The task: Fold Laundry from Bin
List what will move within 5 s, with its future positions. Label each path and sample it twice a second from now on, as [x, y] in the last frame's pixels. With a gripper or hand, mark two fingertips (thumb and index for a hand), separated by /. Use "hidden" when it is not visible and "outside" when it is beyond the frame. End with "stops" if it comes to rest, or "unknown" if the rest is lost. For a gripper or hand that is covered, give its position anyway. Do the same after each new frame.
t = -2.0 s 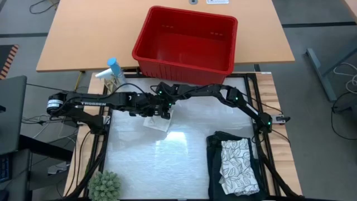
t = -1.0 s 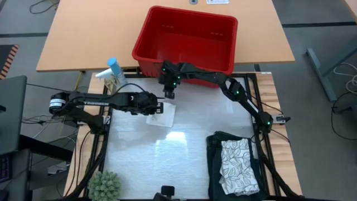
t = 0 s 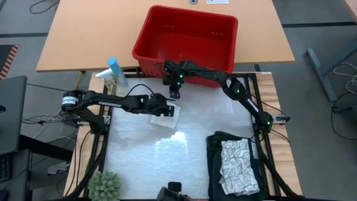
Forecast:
small white cloth: [166, 116] [166, 115] [166, 115] [166, 115] [166, 115] [166, 115] [165, 115] [169, 115] [174, 116] [186, 107] [193, 100]
robot's left gripper: [166, 110]/[171, 110] [162, 106]/[168, 107] [149, 109]/[155, 111] [149, 110]/[155, 112] [148, 112]/[154, 113] [151, 112]/[157, 113] [153, 113]/[158, 113] [157, 115]/[161, 115] [165, 114]/[165, 114] [183, 103]/[183, 103] [193, 95]/[193, 95]
robot's right gripper: [170, 91]/[170, 91] [174, 80]/[174, 80] [177, 73]/[177, 73] [174, 85]/[174, 85] [174, 94]/[174, 94] [177, 87]/[177, 87] [180, 88]/[180, 88] [181, 96]/[181, 96] [212, 99]/[212, 98] [241, 89]/[241, 89] [251, 71]/[251, 71]

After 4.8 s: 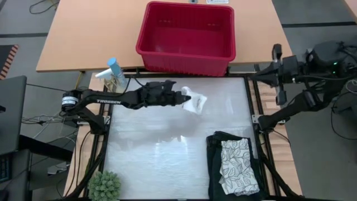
small white cloth: [193, 100] [192, 100] [203, 106] [220, 116] [237, 129] [242, 138] [242, 147] [236, 166] [241, 167] [240, 174] [217, 162]
robot's left gripper: [190, 98]/[190, 98] [194, 95]/[194, 95] [186, 102]/[186, 102] [219, 111]/[219, 111] [234, 125]/[234, 125] [241, 131]/[241, 131] [241, 153]/[241, 153] [233, 168]/[233, 168] [240, 162]/[240, 162] [241, 176]/[241, 176] [214, 156]/[214, 156]
robot's right gripper: [246, 78]/[246, 78] [257, 65]/[257, 65] [260, 64]/[260, 63] [266, 65]/[266, 65] [289, 66]/[289, 66] [301, 65]/[301, 65] [297, 67]/[297, 67] [288, 70]/[288, 70] [268, 94]/[268, 94] [242, 120]/[242, 120] [232, 152]/[232, 152]

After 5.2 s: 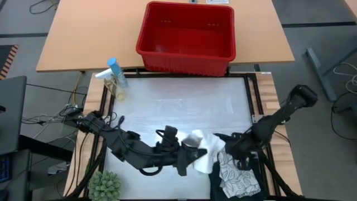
small white cloth: [205, 151] [193, 146] [177, 134] [169, 113] [183, 114] [204, 96] [200, 122] [197, 130] stops
leaf-print folded cloth: [238, 170] [222, 164] [199, 143] [195, 136] [193, 133] stops
black folded garment: [235, 168] [220, 164] [198, 142] [194, 136] [192, 133] stops
robot's left gripper: [207, 150]/[207, 150] [198, 149]/[198, 149] [177, 137]/[177, 137] [165, 113]/[165, 113] [182, 108]/[182, 108] [204, 90]/[204, 90] [197, 127]/[197, 127] [189, 133]/[189, 133] [188, 134]/[188, 134] [189, 133]/[189, 133] [185, 134]/[185, 134]
robot's right gripper: [234, 159]/[234, 159] [223, 160]/[223, 160] [194, 129]/[194, 129] [194, 116]/[194, 116] [219, 116]/[219, 116] [239, 114]/[239, 114] [241, 119]/[241, 119] [233, 119]/[233, 119] [204, 129]/[204, 129] [200, 130]/[200, 129] [199, 132]/[199, 132]

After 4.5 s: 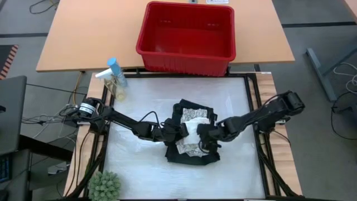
robot's left gripper: [189, 133]/[189, 133] [185, 134]/[185, 134] [181, 135]/[185, 135] [188, 126]/[191, 127] [186, 132]/[187, 132] [187, 130]/[187, 130] [187, 130]/[187, 130] [193, 128]/[193, 128] [181, 97]/[181, 97] [160, 68]/[161, 68] [153, 59]/[155, 59]
robot's right gripper: [200, 130]/[200, 129] [199, 132]/[199, 132] [199, 132]/[199, 132] [199, 132]/[199, 132] [199, 132]/[199, 132] [196, 130]/[196, 130] [194, 145]/[194, 145] [195, 150]/[195, 150] [194, 121]/[194, 121] [191, 65]/[192, 64] [189, 68]/[190, 60]

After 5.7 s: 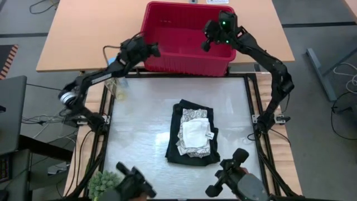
hand on the left: [144, 193]/[133, 181] [152, 176]/[142, 166] [151, 187]/[143, 175] [140, 191]/[130, 178] [124, 191]/[111, 178] outside outside outside outside outside outside
hand on the right: [230, 179]/[242, 168] [229, 183]/[241, 171] [229, 184]/[241, 171] [240, 174]/[252, 162] [259, 158]/[271, 146] [265, 156]/[278, 146] [245, 155]/[255, 144] [238, 157]/[248, 147] outside outside outside
robot's left gripper: [157, 42]/[157, 42] [163, 43]/[163, 43] [165, 53]/[165, 53] [162, 55]/[162, 55] [144, 19]/[145, 19] [136, 5]/[136, 5] [150, 18]/[150, 18] [150, 29]/[151, 29] [155, 24]/[155, 25] [156, 69]/[157, 73] [152, 99]/[153, 103]
robot's right gripper: [202, 30]/[202, 30] [202, 35]/[202, 35] [201, 38]/[201, 38] [202, 36]/[202, 36] [219, 17]/[219, 16] [231, 13]/[232, 13] [210, 27]/[210, 27] [202, 36]/[202, 36] [207, 30]/[208, 30] [207, 75]/[208, 73] [210, 113]/[213, 111]

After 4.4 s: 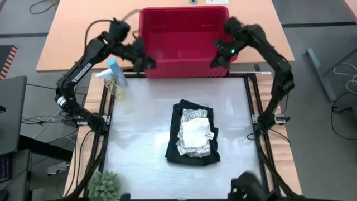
robot's left gripper: [157, 60]/[157, 64] [153, 95]/[154, 98] [158, 105]/[160, 106] [165, 115]/[167, 116] [170, 123]/[173, 124] [169, 128]/[173, 129] [167, 127]/[172, 128] [164, 126]/[167, 125] [170, 133]/[174, 133] [173, 136]/[178, 135] [176, 136]/[181, 136]
robot's right gripper: [208, 67]/[209, 64] [210, 108]/[213, 106] [213, 121]/[216, 119] [214, 130]/[220, 127] [209, 134]/[217, 131] [208, 138]/[215, 138] [213, 140]/[221, 140] [211, 137]/[217, 139] [209, 137]/[216, 138] [203, 137]/[209, 137] [200, 137]/[205, 137]

